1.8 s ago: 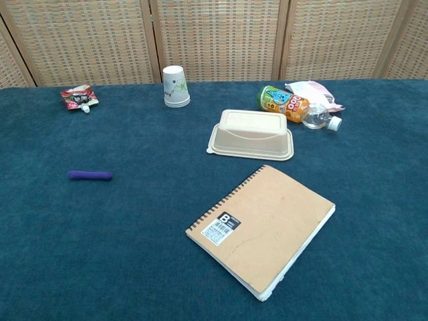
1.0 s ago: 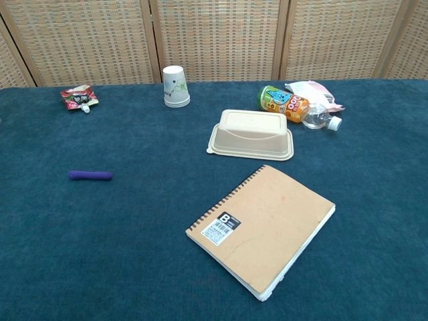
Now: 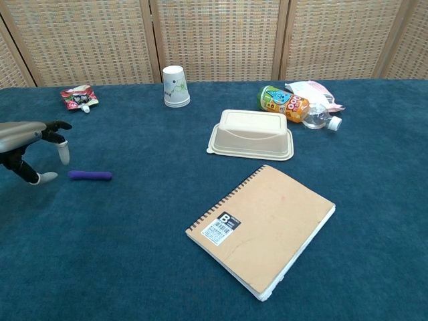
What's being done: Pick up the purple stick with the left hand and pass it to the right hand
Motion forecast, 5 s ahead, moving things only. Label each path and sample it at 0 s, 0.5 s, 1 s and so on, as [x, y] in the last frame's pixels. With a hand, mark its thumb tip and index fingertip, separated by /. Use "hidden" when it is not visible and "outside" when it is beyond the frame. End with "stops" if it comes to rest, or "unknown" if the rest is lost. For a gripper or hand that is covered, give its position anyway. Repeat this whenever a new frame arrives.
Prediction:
purple clay stick: [90, 175] [90, 175] [90, 175] [90, 176] [89, 177] [88, 177] [88, 176] [88, 168] [130, 135] [188, 99] [251, 82]
left robot hand: [57, 175]/[66, 164] [70, 176]/[77, 167] [72, 178]/[78, 170] [74, 180]/[78, 172] [74, 181]/[77, 174] [74, 181]/[77, 175] [73, 178]/[76, 173] [73, 171]/[76, 167] [118, 142]/[125, 140] [177, 112]/[188, 112] [237, 100]/[245, 99]

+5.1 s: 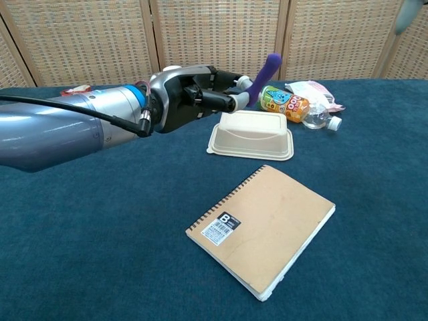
purple clay stick: [263, 79] [287, 84] [296, 86] [298, 92] [298, 92] [295, 92] [294, 92] [297, 92] [302, 91] [303, 89] [303, 85]
left robot hand: [248, 98]/[254, 96] [272, 103]/[279, 102] [282, 105]/[289, 105] [282, 110]/[290, 109] [283, 110]/[290, 109] [283, 110]/[291, 109] [283, 111]/[291, 110] [282, 110]/[290, 108] [281, 111]/[289, 110] [278, 110]/[286, 109] [273, 108]/[280, 107]
right robot hand: [427, 64]/[398, 33] [370, 69]/[347, 38] [331, 80]/[313, 53] [316, 79]/[310, 61] [312, 83]/[307, 66] [303, 84]/[299, 69] [300, 84]/[298, 71] [304, 82]/[305, 74] [315, 82]/[319, 75] [319, 80]/[323, 72] [321, 75]/[326, 66]

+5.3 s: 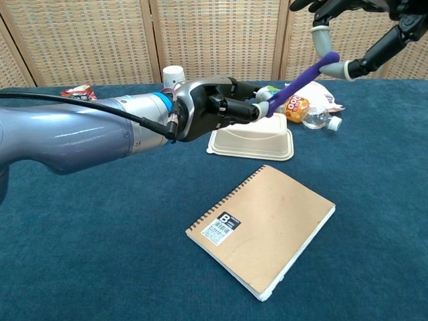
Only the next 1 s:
purple clay stick: [301, 82] [338, 52] [385, 48]
left robot hand: [269, 107]/[276, 106] [204, 85]/[212, 85] [95, 48]/[103, 50]
right robot hand: [320, 69]/[326, 60] [360, 41]/[368, 30] [410, 37]/[417, 25]

